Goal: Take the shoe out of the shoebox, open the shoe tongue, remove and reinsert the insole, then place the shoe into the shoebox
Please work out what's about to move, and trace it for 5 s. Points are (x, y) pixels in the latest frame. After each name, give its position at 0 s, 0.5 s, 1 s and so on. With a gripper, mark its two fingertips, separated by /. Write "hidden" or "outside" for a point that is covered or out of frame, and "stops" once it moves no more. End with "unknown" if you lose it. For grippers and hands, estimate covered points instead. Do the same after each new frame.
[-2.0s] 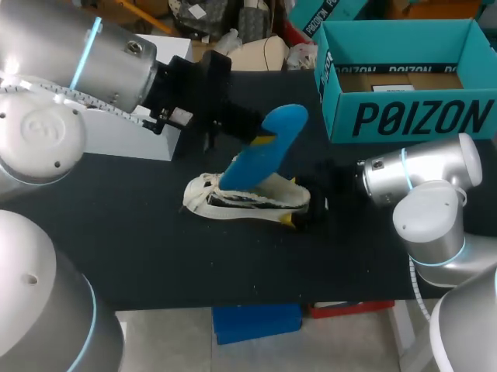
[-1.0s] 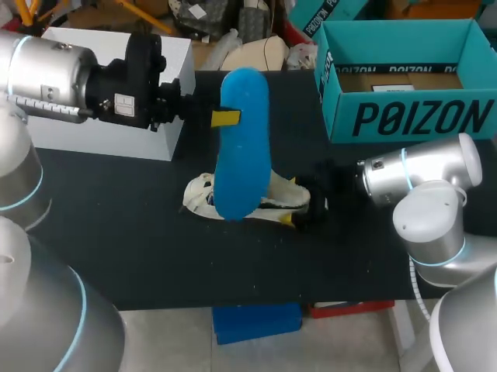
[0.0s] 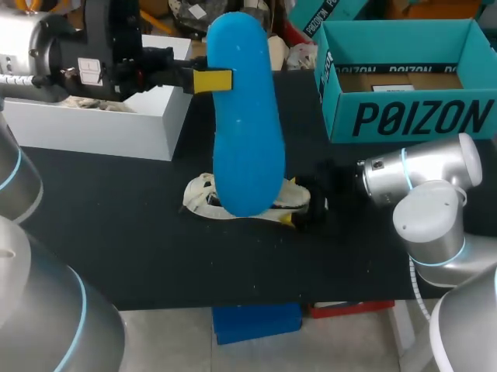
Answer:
robot's right gripper: (279, 220)/(282, 194) (282, 219)/(286, 190) (294, 212)/(293, 182) (292, 201)/(291, 172) (290, 206)/(290, 177) (290, 211)/(291, 181) (283, 208)/(285, 178) (289, 204)/(290, 172) (290, 205)/(292, 174) (291, 209)/(293, 177) (296, 204)/(297, 172)

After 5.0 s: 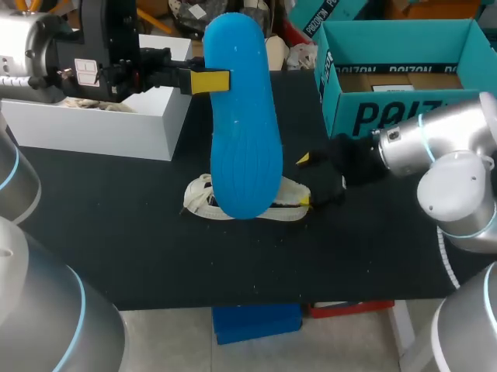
white sneaker: (247, 195) (247, 195) (247, 195) (247, 195) (247, 195) (247, 195) (250, 192) (265, 178) (280, 164) (282, 165) (275, 176)
robot's right gripper: (296, 204)/(297, 172) (289, 185)/(287, 153) (271, 179)/(269, 150) (262, 186)/(263, 158) (256, 191)/(259, 170) (259, 184)/(259, 183) (258, 181)/(258, 181) (282, 153)/(282, 152) (301, 153)/(301, 153) (297, 165)/(297, 165) (290, 179)/(290, 179)

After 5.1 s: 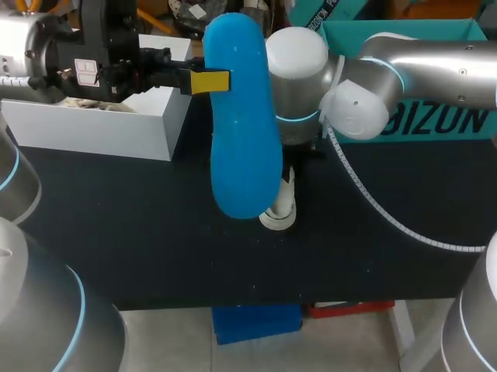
blue and white insole: (244, 118) (244, 118) (244, 118) (244, 118) (244, 118) (244, 118) (244, 118) (246, 119) (271, 145) (280, 151) (271, 170)
robot's left gripper: (230, 77)/(229, 78) (230, 77)/(229, 78) (230, 77)/(229, 78) (230, 77)/(229, 78) (230, 77)/(229, 78) (230, 77)/(229, 78) (230, 77)/(229, 78) (232, 81)/(231, 82) (263, 127)/(262, 130) (272, 139)/(271, 142) (269, 163)/(268, 166)
robot's right gripper: (290, 180)/(290, 180) (272, 169)/(295, 172) (272, 150)/(308, 155) (281, 142)/(311, 153) (295, 131)/(315, 149) (301, 126)/(309, 149) (302, 125)/(306, 152) stops

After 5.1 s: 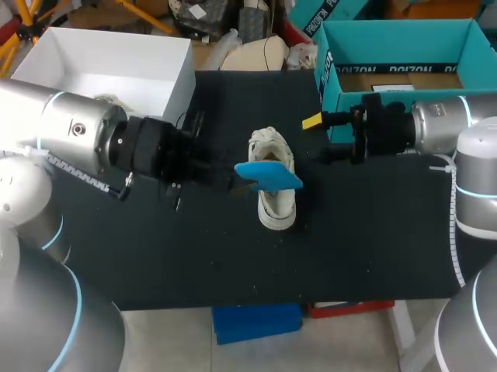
blue and white insole: (269, 175) (262, 190) (257, 203) (255, 202) (255, 194) (263, 171) (263, 168) stops
robot's left gripper: (260, 174)/(259, 177) (244, 219)/(244, 221) (247, 215)/(246, 218) (236, 235)/(236, 237) (245, 226)/(245, 227) (255, 196)/(255, 197) stops
robot's right gripper: (302, 128)/(304, 154) (302, 128)/(304, 154) (302, 128)/(304, 154) (302, 128)/(304, 154) (302, 128)/(304, 154) (302, 128)/(304, 154) (302, 128)/(304, 154) (293, 133)/(297, 159) (272, 143)/(276, 158) (260, 146)/(262, 156) (258, 151)/(258, 153)

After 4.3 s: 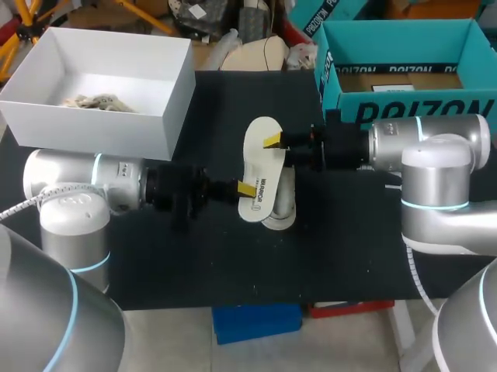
robot's left gripper: (255, 194)/(254, 195) (255, 194)/(255, 195) (254, 193)/(253, 196) (232, 181)/(218, 199) (254, 175)/(226, 187) (266, 177)/(230, 186) (272, 181)/(231, 184) (278, 181)/(233, 184) (285, 177)/(238, 181) (280, 180)/(236, 184) (273, 159)/(230, 164)

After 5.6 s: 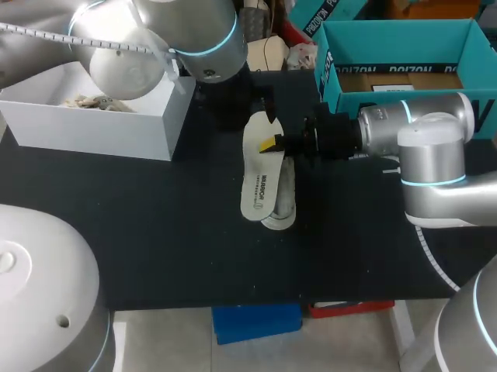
robot's left gripper: (270, 121)/(229, 124) (279, 100)/(239, 104) (287, 105)/(246, 109) (275, 143)/(231, 147) (270, 167)/(226, 172) (243, 174)/(207, 178) (235, 174)/(207, 183) (235, 161)/(217, 183) (238, 162)/(234, 184) (247, 161)/(250, 179) (258, 161)/(260, 169)

